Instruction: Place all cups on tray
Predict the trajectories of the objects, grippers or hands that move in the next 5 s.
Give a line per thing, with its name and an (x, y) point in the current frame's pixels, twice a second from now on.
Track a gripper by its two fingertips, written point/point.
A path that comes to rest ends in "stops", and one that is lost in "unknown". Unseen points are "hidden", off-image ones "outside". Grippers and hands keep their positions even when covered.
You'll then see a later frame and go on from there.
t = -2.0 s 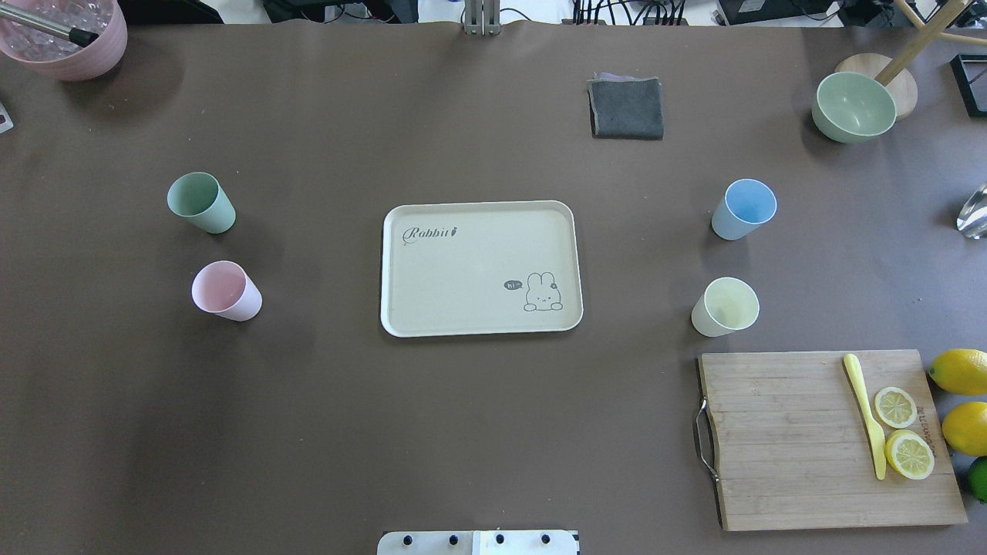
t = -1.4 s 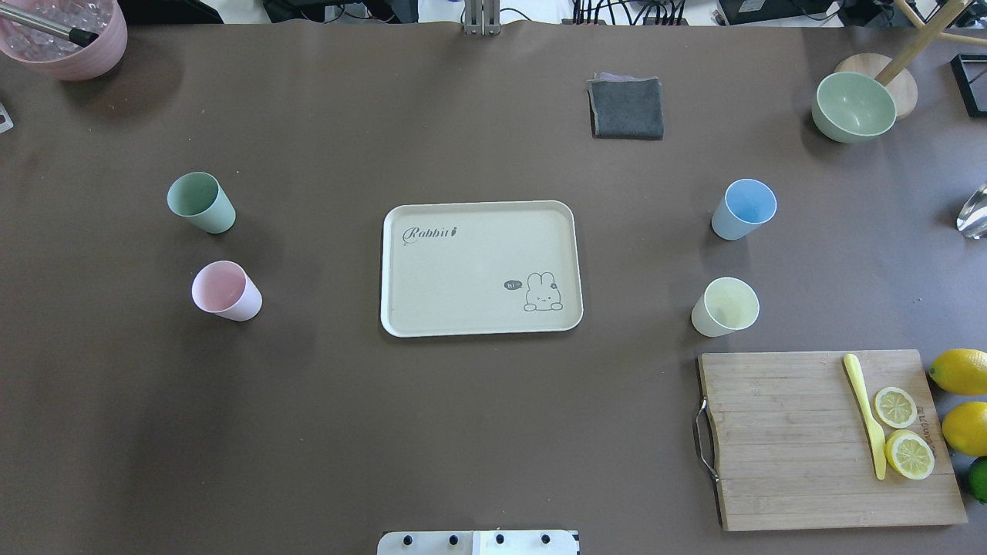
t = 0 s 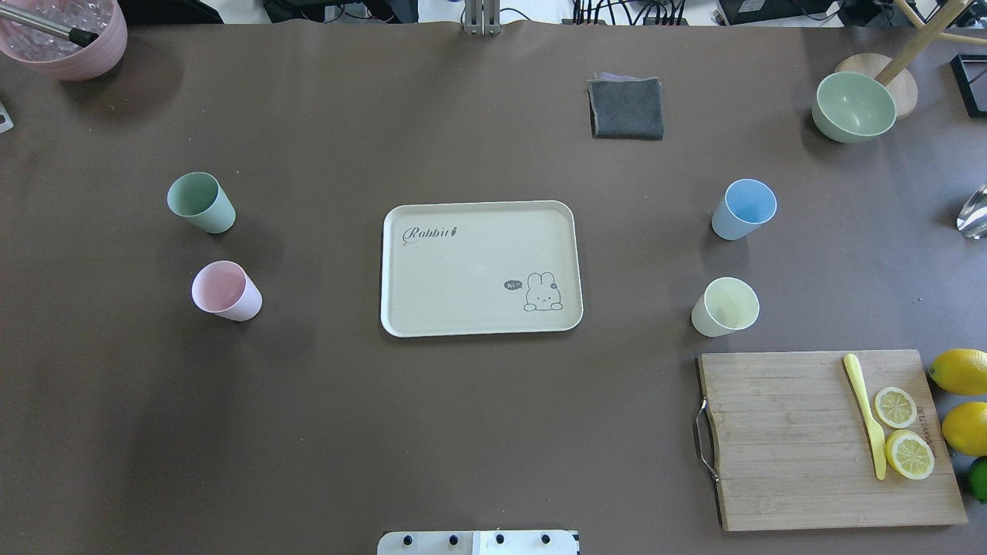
robot's left gripper: outside outside outside outside/(17, 188) (66, 237)/(125, 231) (142, 268)/(199, 264) (166, 277)/(218, 273) (171, 290)/(221, 287) (185, 295)/(217, 293) (206, 302)/(212, 301) (208, 283)/(210, 283)
robot's right gripper: outside outside outside outside outside outside outside outside outside (918, 208)/(980, 219) (891, 214)/(952, 224)

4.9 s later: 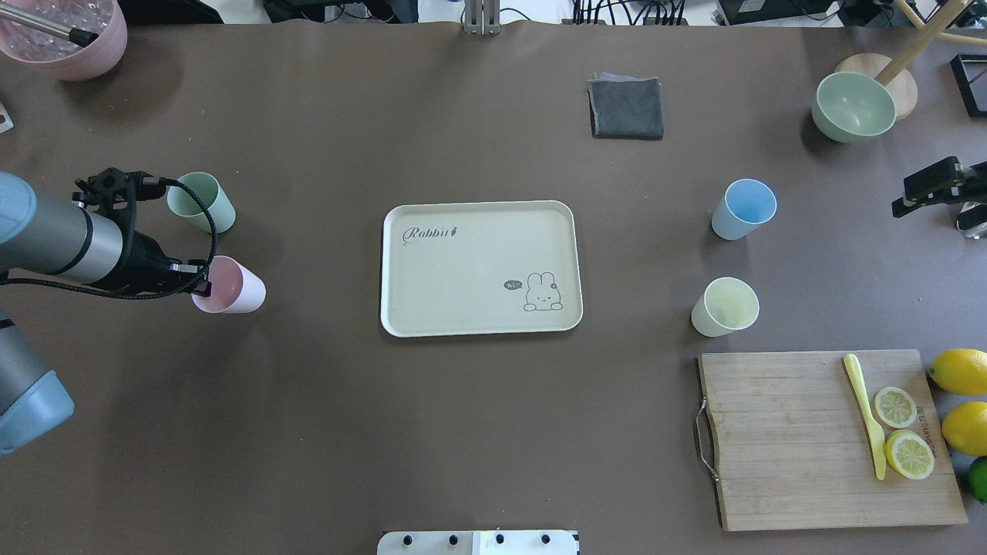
pink cup: (227, 285) (274, 243) (335, 240) (373, 252) (389, 262) (401, 272) (413, 282) stops
pale yellow cup: (725, 307) (725, 307) (725, 307) (725, 307) (725, 307) (725, 307) (725, 307) (725, 307) (722, 307) (722, 297) (684, 246)
robot's left gripper: (208, 292)/(210, 292) (248, 242)/(250, 241) (322, 246)/(324, 245) (353, 258)/(355, 258) (366, 266)/(368, 266) (385, 282)/(386, 282) (398, 289)/(400, 288) (398, 289)/(400, 289) (386, 294)/(414, 291) (372, 288)/(431, 281) (332, 250)/(393, 244)
robot's right gripper: (897, 212)/(958, 223) (838, 224)/(898, 234) (753, 247)/(811, 254) (727, 277)/(784, 280) (727, 300)/(785, 301) (725, 308)/(782, 309) (723, 314)/(781, 315) (721, 321)/(770, 321) (730, 316)/(749, 316) (738, 297)/(740, 297) (702, 254)/(704, 254)

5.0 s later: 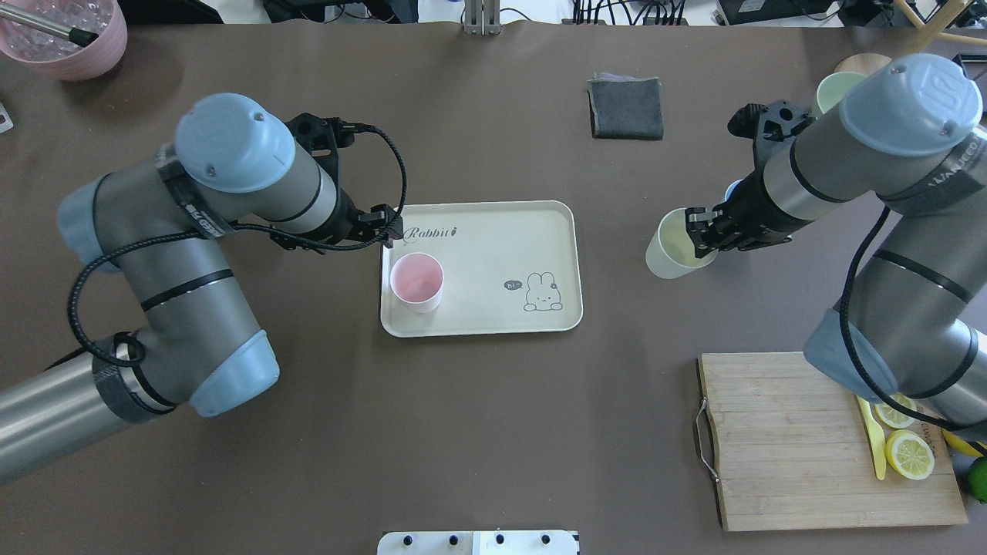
pale yellow cup: (682, 244) (592, 225) (555, 237) (549, 245) (552, 257) (552, 260) (551, 267) stops
green cup: hidden (202, 204) (202, 204) (202, 204) (202, 204) (202, 204) (202, 204) (202, 204) (200, 201) (216, 187) (245, 167)
robot's left gripper: (328, 247)/(389, 242) (209, 173)/(270, 178) (116, 140)/(175, 152) (120, 153)/(175, 163) (147, 174)/(201, 181) (154, 187)/(205, 194) (153, 190)/(202, 197) (154, 191)/(199, 198) (155, 194)/(195, 199) (183, 198)/(185, 198) (213, 177)/(215, 178)
robot's right gripper: (699, 252)/(701, 253) (615, 230)/(617, 231) (570, 245)/(572, 245) (566, 253)/(569, 253) (571, 263)/(573, 263) (572, 266)/(574, 266) (571, 273)/(573, 273) (565, 278)/(567, 278) (562, 279)/(564, 279) (560, 265)/(574, 266) (557, 221)/(615, 230)

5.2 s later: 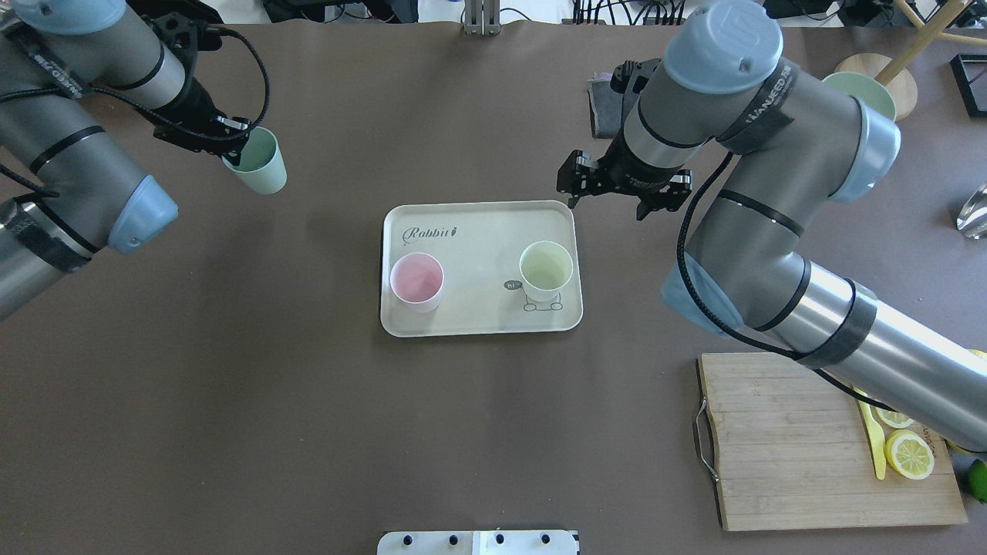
green cup: (254, 160) (360, 175) (411, 203) (424, 208) (424, 208) (420, 216) (427, 227) stops
blue cup: hidden (743, 210) (743, 210) (743, 210) (743, 210) (743, 210) (743, 210) (743, 210) (737, 208) (690, 196) (643, 184)
robot's left gripper: (232, 164)/(234, 164) (334, 173)/(337, 173) (391, 205)/(394, 205) (402, 211)/(405, 211) (403, 211)/(405, 211) (398, 218)/(400, 218) (403, 228)/(406, 227) (392, 230)/(425, 228) (380, 226)/(436, 223) (366, 221)/(423, 217) (291, 187)/(349, 187)
robot's right gripper: (570, 206)/(632, 216) (660, 158)/(724, 165) (740, 144)/(803, 145) (755, 158)/(814, 156) (753, 186)/(808, 185) (747, 204)/(802, 204) (744, 207)/(799, 207) (742, 214)/(796, 213) (748, 217)/(770, 216) (749, 196)/(751, 196) (682, 175)/(684, 175)

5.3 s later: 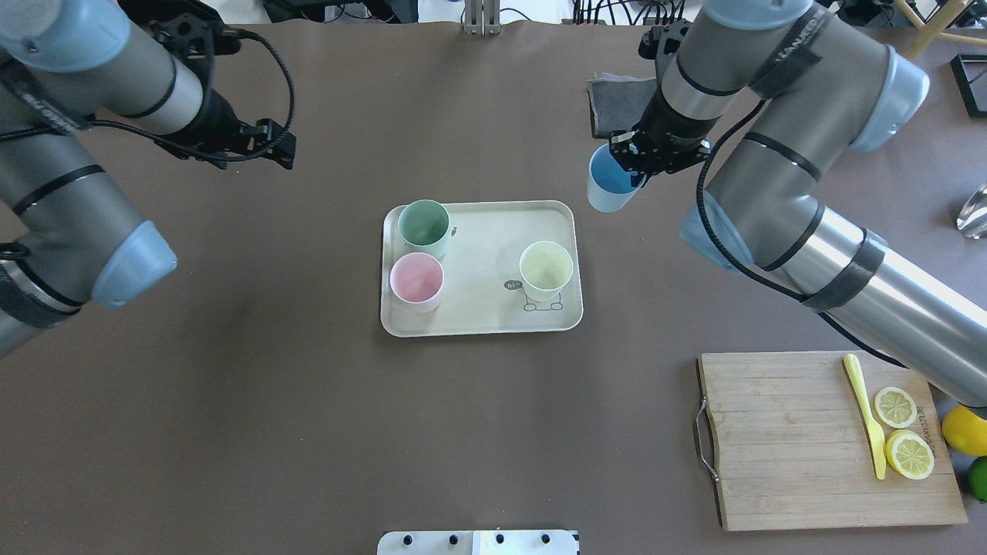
blue cup: (615, 177) (556, 205) (544, 219) stops
robot's left gripper: (221, 160)/(282, 161) (127, 112)/(192, 107) (87, 101)/(153, 100) (58, 102)/(125, 100) (20, 121)/(87, 125) outside outside outside outside outside outside
robot's right gripper: (630, 183)/(633, 183) (574, 210)/(576, 210) (563, 224)/(565, 225) (534, 205)/(568, 212) (566, 141)/(625, 158) (748, 140)/(812, 143) (984, 178)/outside outside outside outside outside

